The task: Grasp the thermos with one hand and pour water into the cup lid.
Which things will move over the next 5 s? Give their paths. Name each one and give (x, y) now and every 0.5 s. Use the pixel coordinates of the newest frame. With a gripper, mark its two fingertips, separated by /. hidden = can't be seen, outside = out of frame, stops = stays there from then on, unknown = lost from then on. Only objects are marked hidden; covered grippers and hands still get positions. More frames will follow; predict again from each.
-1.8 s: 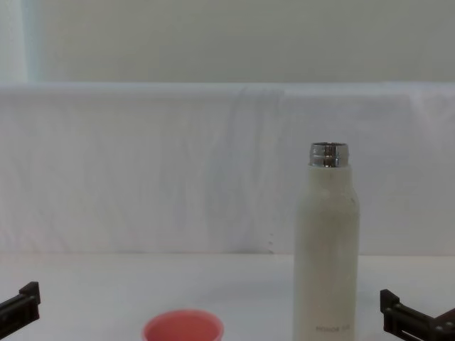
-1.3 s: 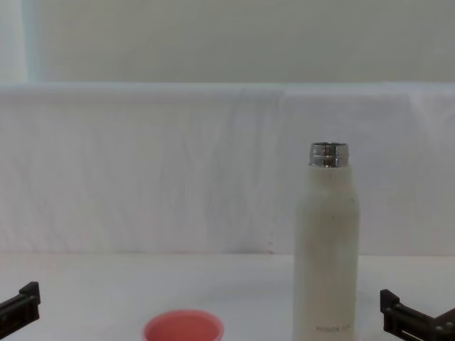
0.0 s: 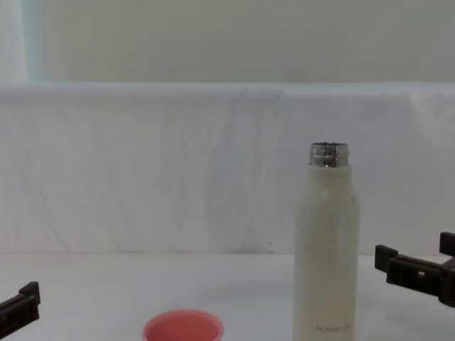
robot's right gripper: (375, 248)/(438, 239) (355, 267)/(413, 258) (336, 262)/(391, 253) (326, 252)/(380, 244) (312, 248)/(365, 240) (306, 248)/(358, 238) (300, 245)/(352, 235) (298, 245)/(350, 235) (294, 242)/(347, 234) (291, 241)/(343, 233) (291, 240)/(342, 233)

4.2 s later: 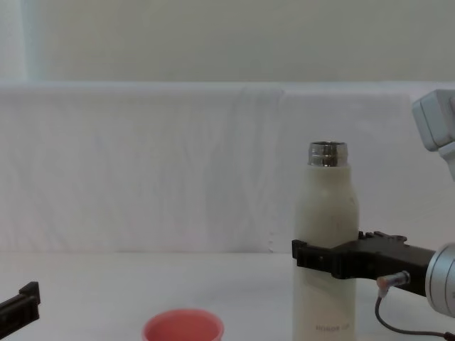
white thermos bottle: (326, 252) (327, 252) (327, 252) (327, 252) (339, 237) (353, 221) (348, 221) (329, 236) (315, 252) (309, 265) (304, 274)
robot's right gripper: (293, 242)/(345, 234) (291, 239)/(342, 232) (291, 240)/(341, 233) (292, 240)/(341, 233) (302, 224)/(353, 215) (317, 220)/(368, 193) (307, 230)/(354, 190) (295, 257)/(334, 203) (287, 278)/(316, 215) (288, 292)/(311, 224) (288, 306)/(304, 235)

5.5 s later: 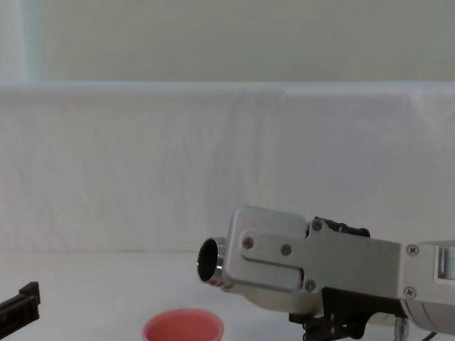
white thermos bottle: (301, 281) (300, 280) (298, 279) (297, 279) (296, 277) (296, 277) (299, 279) (296, 274) (295, 273) stops
robot's right gripper: (289, 312)/(300, 239) (291, 311)/(299, 238) (290, 311)/(296, 238) (290, 311)/(294, 238) (289, 309)/(292, 236) (289, 311)/(290, 238) (293, 314)/(294, 241) (291, 307)/(291, 234) (290, 305)/(287, 232) stops

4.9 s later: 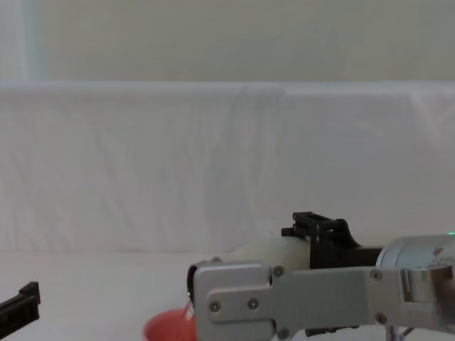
white thermos bottle: (293, 273) (293, 272) (297, 265) (303, 254) (309, 243) (337, 220) (336, 214) (316, 221) (295, 233) (274, 244) (271, 252)
robot's right gripper: (289, 306)/(285, 233) (290, 304)/(286, 232) (289, 303)/(284, 231) (291, 300)/(289, 228) (299, 269)/(315, 197) (312, 238)/(351, 182) (300, 220)/(350, 186) (272, 216)/(323, 197) (246, 221)/(297, 207) (233, 235)/(285, 222) (235, 241)/(287, 229)

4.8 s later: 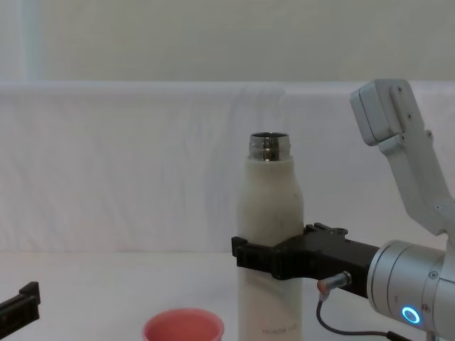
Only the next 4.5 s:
white thermos bottle: (270, 249) (272, 254) (272, 259) stops
robot's right gripper: (234, 239)/(286, 227) (235, 244)/(287, 232) (236, 249)/(288, 239) (237, 250)/(289, 239) (236, 250)/(290, 239) (236, 250)/(290, 239) (233, 243)/(287, 232) (239, 245)/(293, 233) (247, 255)/(303, 243) (264, 271)/(323, 259)

